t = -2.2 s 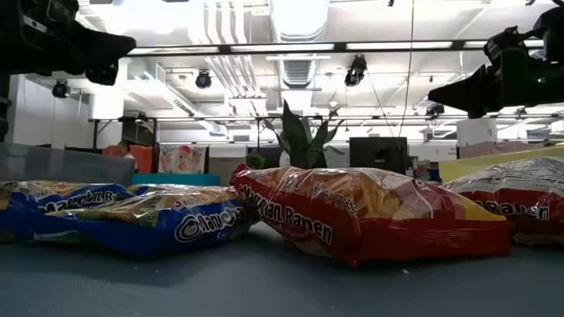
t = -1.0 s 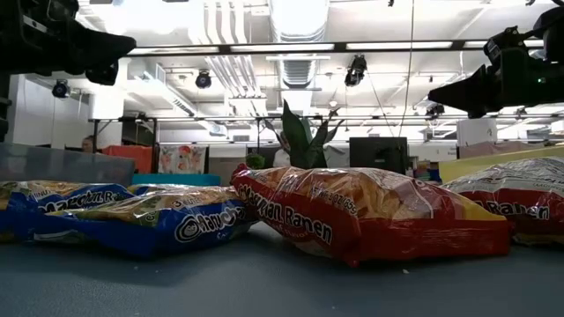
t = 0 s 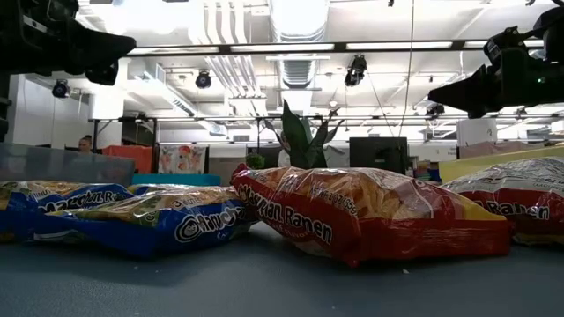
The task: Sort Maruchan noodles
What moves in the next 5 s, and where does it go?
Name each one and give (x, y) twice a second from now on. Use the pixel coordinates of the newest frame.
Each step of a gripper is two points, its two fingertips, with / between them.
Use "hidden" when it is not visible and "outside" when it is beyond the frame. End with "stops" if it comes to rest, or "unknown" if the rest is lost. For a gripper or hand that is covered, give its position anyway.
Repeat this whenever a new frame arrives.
robot's left gripper: (136, 46)/(136, 46) (136, 47)/(136, 47) (136, 46)/(136, 46) (139, 42)/(139, 42) outside (154, 11)/(154, 11) (175, 19)/(175, 19) (195, 23)/(195, 23) (209, 42)/(209, 42) (213, 4)/(213, 4) (208, 80)/(208, 80)
robot's right gripper: (428, 111)/(428, 112) (428, 111)/(428, 112) (428, 111)/(428, 112) (428, 111)/(428, 112) (427, 95)/(426, 101) (424, 76)/(423, 82) (396, 64)/(395, 71) (363, 39)/(362, 47) (354, 84)/(355, 90) (326, 65)/(327, 73) (319, 122)/(321, 128)

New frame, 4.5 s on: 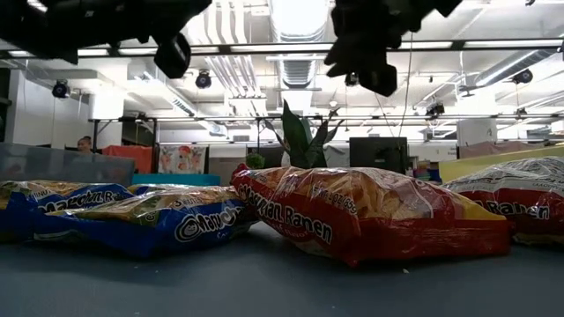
red beef ramen packet: (367, 215) (367, 215) (367, 215) (367, 215) (367, 215) (367, 215) (364, 212) (352, 198) (338, 193) (328, 198) (328, 198)
robot's left gripper: (213, 4)/(213, 4) (208, 80)/(208, 80) (253, 101)/(253, 101) (259, 105)/(259, 105) (248, 151)/(248, 151) (248, 174)/(248, 174) (247, 175)/(247, 175) (253, 150)/(253, 150) (252, 79)/(252, 79) (268, 114)/(268, 114) (273, 156)/(273, 156)
robot's right gripper: (326, 65)/(327, 73) (319, 122)/(321, 128) (351, 168)/(353, 171) (291, 181)/(295, 184) (315, 152)/(317, 155) (330, 163)/(333, 167) (342, 135)/(347, 158) (341, 152)/(337, 168) (315, 182)/(316, 185) (356, 142)/(360, 154) (341, 160)/(356, 187)

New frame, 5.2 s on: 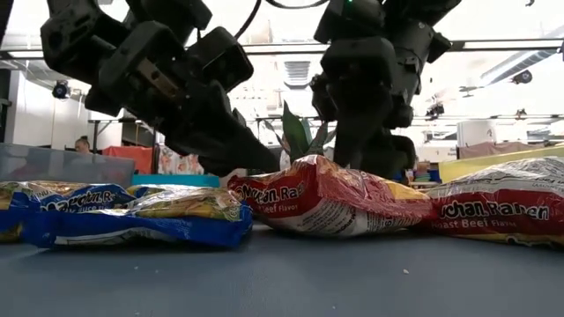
red beef ramen packet: (328, 198) (334, 203) (337, 206) (335, 206) (327, 202) (315, 196) (305, 191) stops
robot's left gripper: (269, 167)/(269, 167) (242, 199)/(242, 199) (243, 205)/(243, 205) (243, 204)/(243, 204) (240, 194)/(240, 194) (233, 76)/(233, 76) outside (238, 113)/(238, 113) (241, 94)/(241, 94) (242, 51)/(242, 51) (241, 47)/(241, 47)
robot's right gripper: (338, 171)/(356, 198) (320, 183)/(341, 210) (301, 189)/(304, 218) (300, 182)/(297, 203) (298, 190)/(297, 191) (298, 135)/(298, 135) (336, 53)/(336, 53) (353, 102)/(353, 107) (317, 119)/(322, 130) (312, 114)/(306, 129) (283, 160)/(266, 180)

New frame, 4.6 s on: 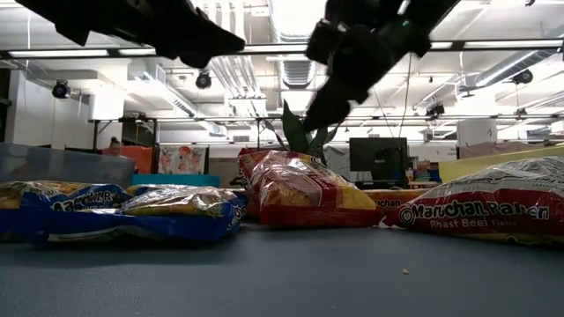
red beef ramen packet: (305, 191) (308, 191) (312, 192) (310, 181) (311, 163) (307, 186) (306, 192) (310, 191) (313, 189) stops
robot's left gripper: (241, 43)/(241, 43) (242, 51)/(242, 51) (244, 65)/(244, 65) (244, 64)/(244, 64) (247, 51)/(247, 51) (245, 81)/(245, 81) (234, 165)/(234, 165) (262, 173)/(262, 173) (273, 164)/(273, 164) (281, 153)/(281, 153) (286, 146)/(286, 146)
robot's right gripper: (304, 115)/(296, 132) (282, 159)/(262, 183) (277, 164)/(262, 182) (272, 151)/(272, 151) (285, 115)/(285, 115) (291, 85)/(291, 85) (317, 128)/(316, 129) (319, 128)/(313, 141) (304, 142)/(290, 159) (302, 167)/(281, 191) (303, 166)/(284, 188)

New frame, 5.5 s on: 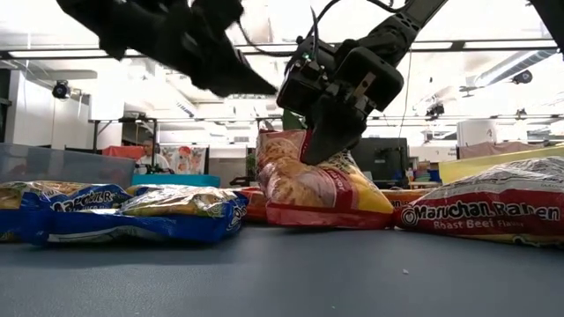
red beef ramen packet: (320, 182) (340, 122) (408, 72) (439, 80) (470, 88) (481, 101) (478, 116) (488, 119) (525, 94) (539, 109) (501, 129)
yellow plastic bin: (508, 182) (508, 182) (508, 182) (508, 182) (508, 182) (508, 182) (508, 179) (516, 180) (523, 183) (523, 183) (509, 183)
robot's left gripper: (272, 86)/(272, 86) (227, 47)/(227, 47) (224, 50)/(224, 50) (225, 50)/(225, 50) (224, 52)/(224, 52) (223, 55)/(223, 55) (223, 54)/(223, 54) (223, 54)/(223, 54) (223, 54)/(223, 54) (225, 50)/(225, 50) (226, 48)/(226, 48)
robot's right gripper: (303, 165)/(300, 169) (327, 102)/(324, 107) (399, 59)/(396, 61) (455, 76)/(452, 76) (481, 85)/(478, 85) (475, 90)/(472, 90) (474, 113)/(470, 113) (479, 118)/(475, 118) (513, 62)/(511, 64) (552, 103)/(549, 103) (493, 124)/(491, 124)

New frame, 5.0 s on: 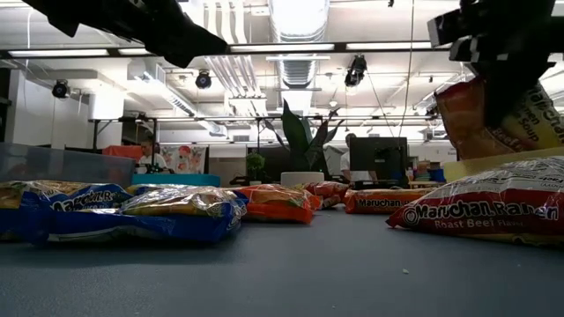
red beef ramen packet: (501, 129) (501, 160) (503, 161) (505, 162) (506, 162) (506, 162) (493, 166) stops
robot's left gripper: (226, 48)/(226, 48) (226, 48)/(226, 48) (227, 55)/(227, 55) (227, 55)/(227, 55) (227, 55)/(227, 55) (230, 49)/(230, 49) (231, 44)/(231, 44) (231, 47)/(231, 47) (239, 74)/(239, 74) (239, 121)/(239, 121) (218, 158)/(231, 145)
robot's right gripper: (493, 124)/(491, 124) (492, 155)/(489, 153) (495, 163)/(487, 159) (503, 148)/(483, 141) (489, 72)/(477, 75) outside (515, 139)/(515, 139) (483, 103)/(482, 103) (376, 41)/(376, 42) (373, 18)/(373, 18) (387, 12)/(387, 12)

